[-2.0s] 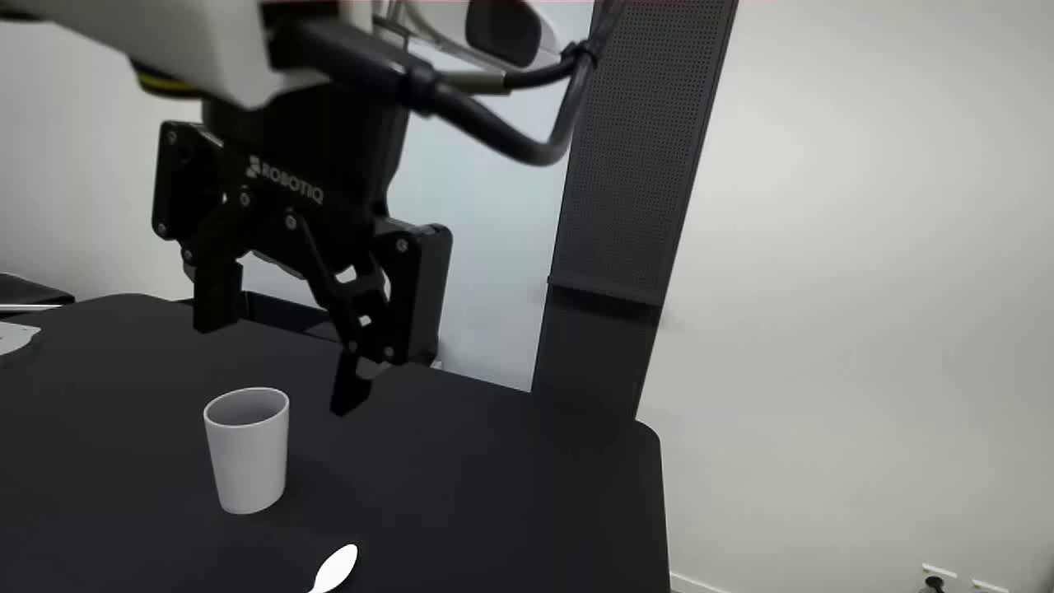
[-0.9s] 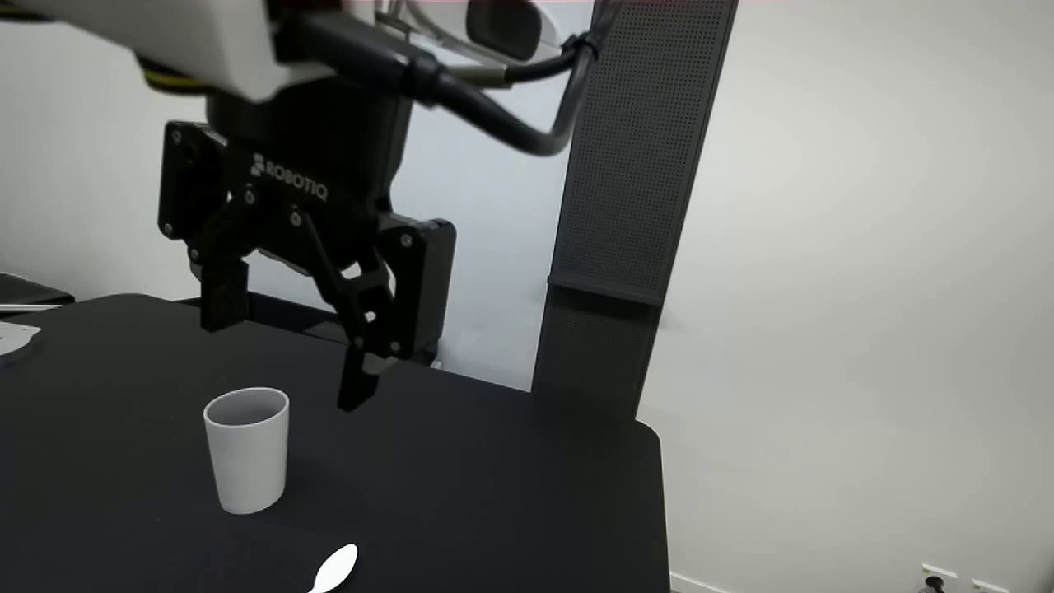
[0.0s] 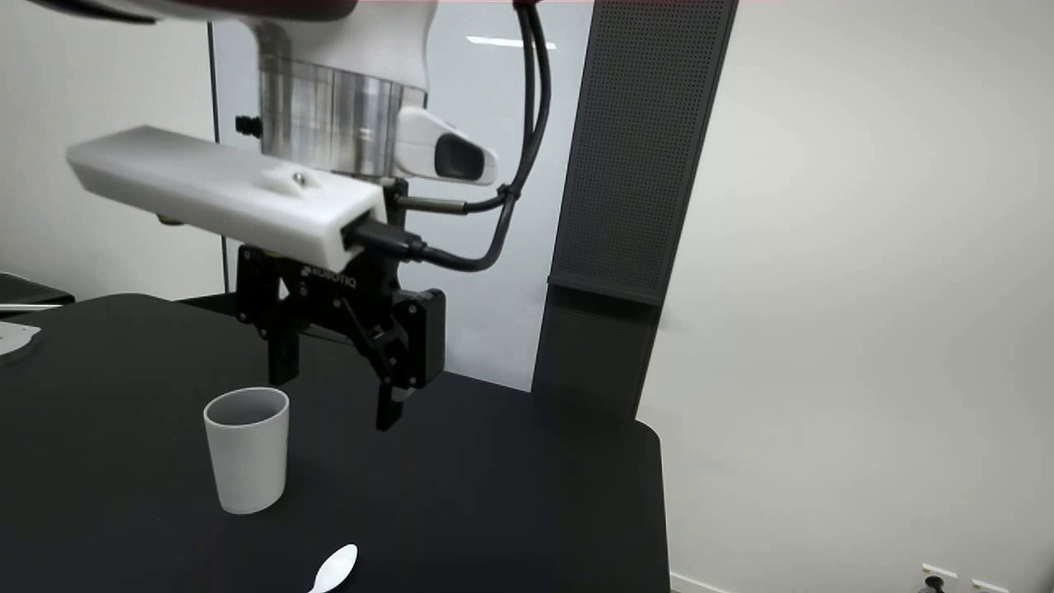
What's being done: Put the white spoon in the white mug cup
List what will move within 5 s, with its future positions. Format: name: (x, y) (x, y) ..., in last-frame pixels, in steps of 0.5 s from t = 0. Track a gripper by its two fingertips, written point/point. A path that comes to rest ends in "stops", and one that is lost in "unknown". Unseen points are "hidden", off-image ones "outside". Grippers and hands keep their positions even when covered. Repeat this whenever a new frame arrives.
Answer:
black two-finger gripper: (283, 382)/(385, 427) (280, 420)/(372, 459) (280, 464)/(364, 502) (271, 503)/(350, 550) (248, 555)/(333, 588) (236, 570)/(322, 591) (226, 580)/(311, 591) (217, 588)/(303, 591) outside outside outside

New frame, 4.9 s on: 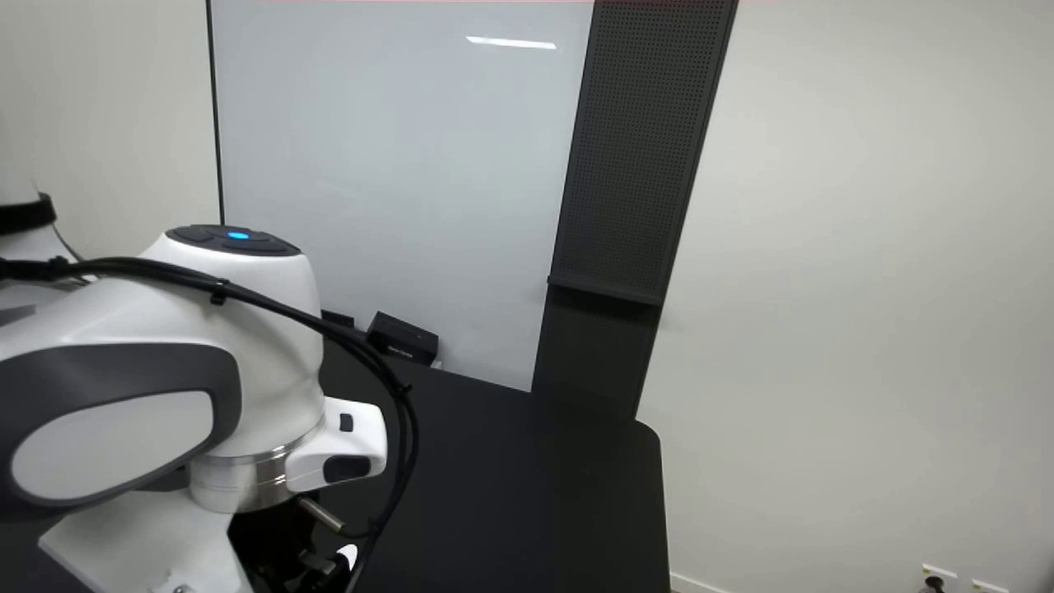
white plastic spoon: (313, 591) (313, 591) (313, 591) (313, 591) (318, 591) (340, 591) (353, 573) (331, 479) (305, 385) (269, 349) (229, 333)
black two-finger gripper: outside outside outside outside outside outside (321, 575)/(328, 585) (302, 476)/(304, 486) (280, 373)/(278, 383) (248, 333)/(244, 343) (211, 314)/(206, 322)

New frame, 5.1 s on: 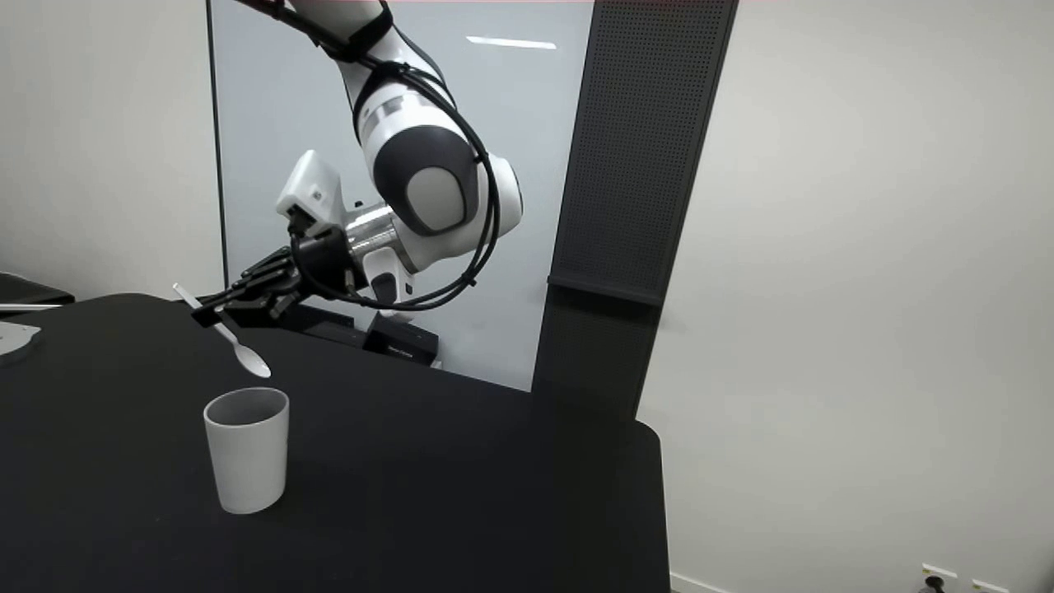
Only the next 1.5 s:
white plastic spoon: (224, 331) (214, 351) (215, 378) hidden
black two-finger gripper: (206, 311)/(201, 320) (198, 331)/(192, 339) (202, 360)/(196, 369) (219, 372)/(206, 397)

